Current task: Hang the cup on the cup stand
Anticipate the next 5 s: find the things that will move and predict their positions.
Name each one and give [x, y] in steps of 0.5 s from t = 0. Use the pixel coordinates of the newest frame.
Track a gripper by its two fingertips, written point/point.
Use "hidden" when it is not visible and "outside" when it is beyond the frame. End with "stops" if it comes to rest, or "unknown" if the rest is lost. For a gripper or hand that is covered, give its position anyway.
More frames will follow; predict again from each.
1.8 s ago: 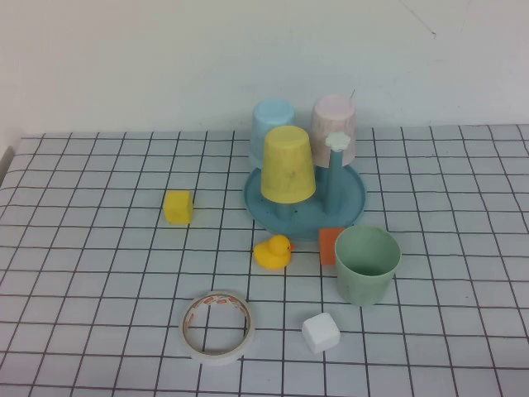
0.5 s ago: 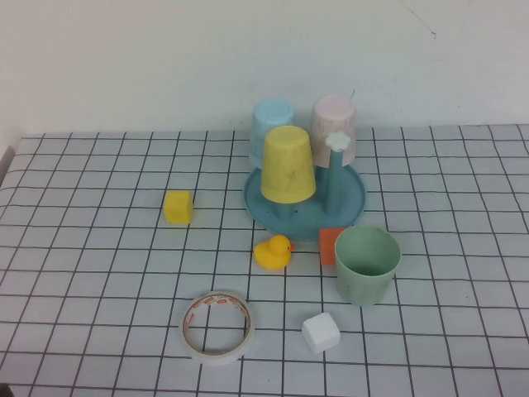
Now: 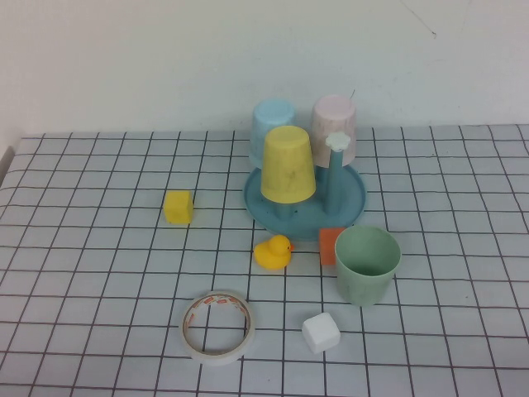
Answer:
green plastic cup: [367, 264] [367, 264] [367, 264] [367, 264] [367, 264] [367, 264] [365, 265] [349, 251] [307, 172] [275, 142] [185, 68]
robot's left gripper: outside outside [27, 335]/[27, 335] [171, 211]/[171, 211] [309, 187]/[310, 187] [314, 201]/[357, 224] [329, 242]/[370, 260] [346, 254]/[348, 255] [300, 146]/[301, 148] [257, 122]/[259, 124] [150, 41]/[152, 42]
robot's right gripper: outside outside outside outside outside outside outside outside outside outside [516, 321]/[516, 321]

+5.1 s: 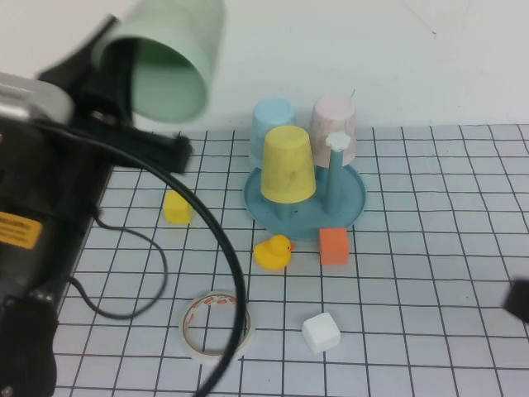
green plastic cup: [164, 51] [103, 39] [86, 53] [142, 80] [177, 89] [226, 107] [229, 105] [224, 99] [221, 97] [219, 98] [210, 101]
robot's left gripper: [124, 26]/[126, 27] [47, 8]/[50, 9] [28, 30]/[30, 30] [106, 49]/[109, 50] [141, 71]/[143, 71] [200, 74]/[203, 75] [188, 64]/[190, 65] [181, 58]/[183, 59] [175, 55]/[177, 57] [168, 58]/[171, 59] [151, 57]/[170, 66]
robot's right gripper: [499, 294]/[499, 294] [327, 242]/[327, 243] [267, 131]/[280, 166] [214, 79]/[231, 124] [207, 30]/[225, 78] [210, 26]/[230, 72] [206, 26]/[225, 74] [206, 21]/[224, 71] [206, 21]/[224, 71] [207, 22]/[224, 71] [206, 28]/[224, 74]

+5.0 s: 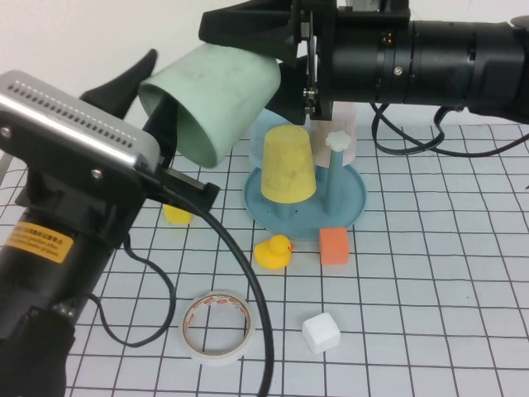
green plastic cup: [210, 101] [209, 100] [223, 108] [216, 101] [211, 95] [195, 85] [197, 87] [198, 89] [198, 91] [257, 70] [315, 50]
robot's left gripper: [151, 57]/[170, 66] [133, 54]/[173, 71] [190, 77]/[208, 86] [191, 74]/[192, 74] [169, 58]/[171, 59] [162, 50]/[163, 50] [166, 52]/[167, 52] [167, 56]/[170, 57] [149, 50]/[185, 65] [155, 84]/[190, 99] [187, 151]/[211, 165]
robot's right gripper: [206, 28]/[224, 74] [206, 29]/[224, 75] [205, 31]/[223, 76] [204, 32]/[224, 75] [205, 24]/[225, 74] [189, 29]/[212, 79] [191, 26]/[216, 76] [194, 27]/[219, 73] [193, 29]/[217, 74] [210, 22]/[237, 61] outside/[302, 32]

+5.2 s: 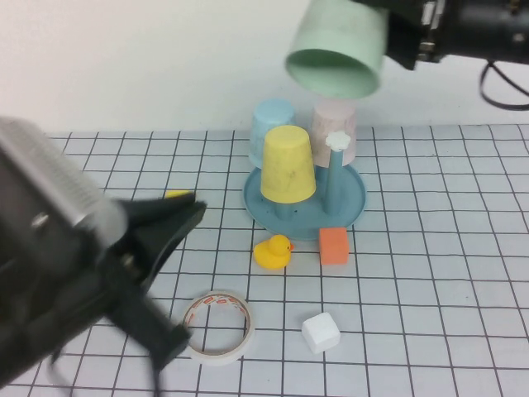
green plastic cup: [339, 41] [376, 52] [392, 97] [410, 57] [426, 56] [440, 79] [384, 168] [347, 161] [342, 143] [337, 125] [334, 116]
robot's left gripper: [193, 197]/[196, 199] [78, 328]/[78, 328] [39, 376]/[40, 376] outside outside outside outside outside outside stops
robot's right gripper: outside/[336, 24] [374, 4]/[377, 35] [370, 51]/[381, 84] [374, 49]/[390, 61] outside [401, 89]/[446, 30] [359, 167]/[391, 129] [323, 175]/[341, 119] [314, 159]/[333, 110] [313, 123]/[341, 91] [313, 107]/[342, 80]

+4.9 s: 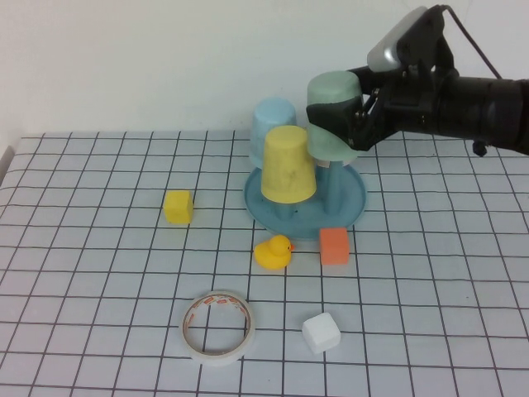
green plastic cup: [335, 116] [331, 116] [336, 120] [337, 153] [336, 161] stops
robot's right gripper: [313, 114]/[342, 86] [310, 102]/[339, 75] [315, 118]/[344, 94] [314, 117]/[347, 93] [321, 73]/[345, 60] [349, 127]/[349, 127] [405, 274]/[405, 273] outside outside outside outside

